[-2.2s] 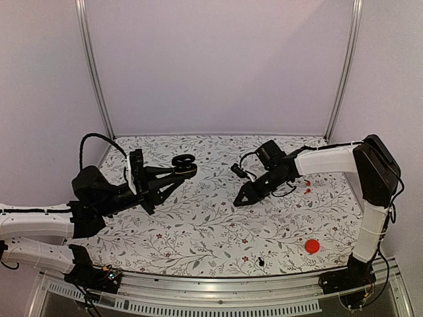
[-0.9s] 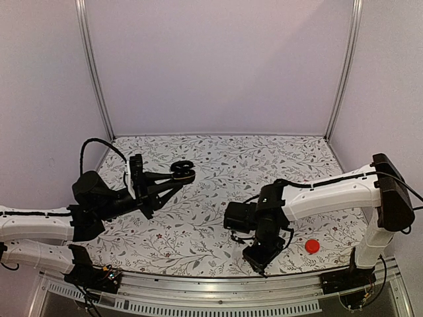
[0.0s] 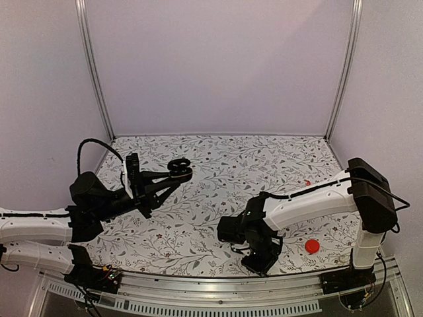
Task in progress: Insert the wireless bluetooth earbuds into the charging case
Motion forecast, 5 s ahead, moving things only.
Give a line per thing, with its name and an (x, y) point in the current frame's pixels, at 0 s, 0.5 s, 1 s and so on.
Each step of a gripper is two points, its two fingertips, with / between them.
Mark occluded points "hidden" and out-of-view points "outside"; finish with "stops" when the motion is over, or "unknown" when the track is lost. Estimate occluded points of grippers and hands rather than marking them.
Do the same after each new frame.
black charging case: (180, 171) (179, 170) (178, 172) (179, 183) (180, 190) (182, 193) (186, 196) (188, 199) stops
black earbud: (262, 273) (260, 269) (236, 178) (220, 167) (204, 168) (194, 182) (191, 193) (189, 200) stops
robot's left gripper: (176, 175)/(178, 181) (175, 174)/(178, 180) (174, 177)/(176, 183) (177, 188)/(177, 196) (177, 193)/(176, 201) (180, 195)/(179, 203) (183, 199)/(182, 207) stops
robot's right gripper: (262, 275)/(266, 270) (257, 268)/(260, 265) (234, 176)/(237, 173) (221, 136)/(221, 132) (203, 168)/(201, 162) (190, 186)/(189, 179) (194, 197)/(192, 191) (192, 199)/(191, 193) (192, 198)/(191, 192) (191, 200)/(190, 194) (190, 202)/(189, 196)

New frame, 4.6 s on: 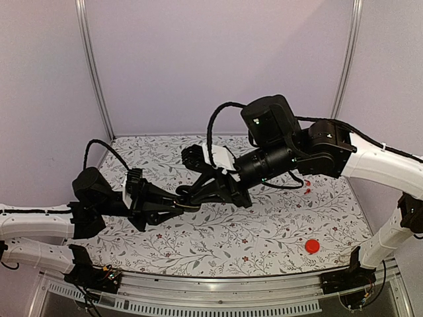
black charging case: (188, 199) (189, 200) (190, 198) (188, 193) (180, 189) (180, 189) (179, 189) (179, 187) (177, 183) stops
black earbud: (189, 200) (189, 201) (192, 193) (207, 170) (224, 212) (209, 232) (209, 238) (210, 238) hidden hidden hidden
robot's left gripper: (184, 201)/(183, 209) (185, 202)/(183, 210) (187, 201)/(186, 209) (182, 194)/(182, 201) (176, 192)/(176, 199) (176, 192)/(176, 199) (175, 192)/(175, 199) (175, 191)/(175, 198) (173, 186)/(173, 192) stops
robot's right gripper: (191, 200)/(190, 194) (190, 202)/(189, 196) (187, 200)/(186, 193) (224, 141)/(224, 137) (224, 208)/(224, 206) (207, 230)/(207, 229) (207, 236)/(208, 232) (210, 227)/(213, 220) (208, 247)/(211, 239) (206, 242)/(209, 236) (203, 223)/(207, 218)

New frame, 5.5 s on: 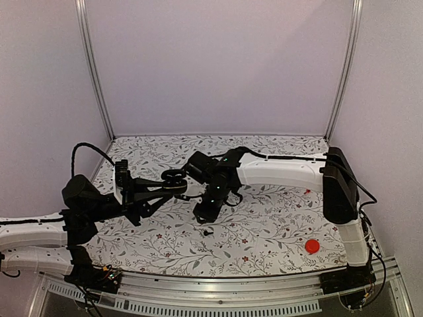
robot's right gripper: (200, 223)/(204, 214) (209, 237)/(212, 228) (208, 235)/(210, 230) (215, 237)/(216, 234) (232, 245)/(235, 240) (206, 237)/(209, 232) (207, 235)/(208, 234) (207, 237)/(209, 232) (205, 236)/(208, 230) (203, 239)/(208, 230) (199, 236)/(203, 230)

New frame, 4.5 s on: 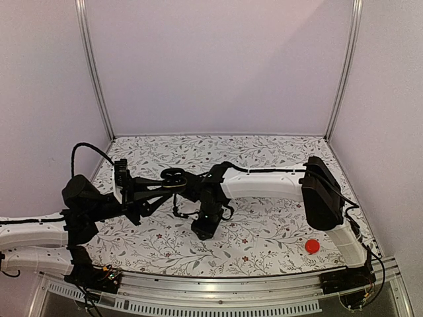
robot's right gripper: (202, 238)/(207, 230) (199, 235)/(202, 230) (199, 234)/(202, 230) (226, 242)/(228, 239) (248, 251)/(250, 248) (251, 254)/(255, 247) (249, 253)/(253, 246) (249, 254)/(253, 248) stops

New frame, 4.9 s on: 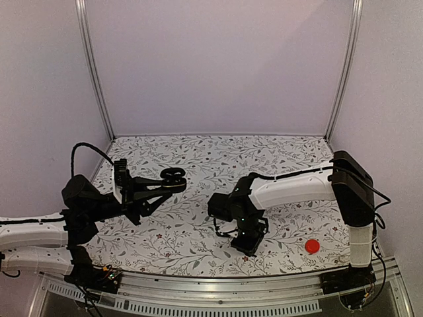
black charging case: (173, 181) (174, 181) (174, 182) (178, 185) (182, 190) (183, 195) (182, 197) (184, 197) (184, 195) (184, 193) (183, 190)
black earbud: (252, 254) (245, 243) (236, 200) (230, 150) (222, 142) (204, 174) (190, 198) (188, 198) (187, 195) (186, 193) (185, 190)
robot's left gripper: (170, 184)/(171, 191) (170, 185)/(171, 192) (170, 185)/(171, 192) (175, 188)/(175, 195) (179, 192)/(179, 199) (179, 197)/(178, 205) (179, 200)/(178, 207) (180, 200)/(179, 207) (180, 198)/(180, 205) (181, 197)/(181, 204) (180, 195)/(179, 202)
robot's right gripper: (249, 255)/(252, 250) (245, 250)/(248, 247) (233, 196)/(236, 193) (228, 143)/(231, 140) (222, 138)/(224, 134) (204, 170)/(204, 163) (193, 202)/(192, 195) (189, 200)/(188, 193) (190, 194)/(190, 188) (189, 192)/(189, 187) (187, 191)/(189, 182)

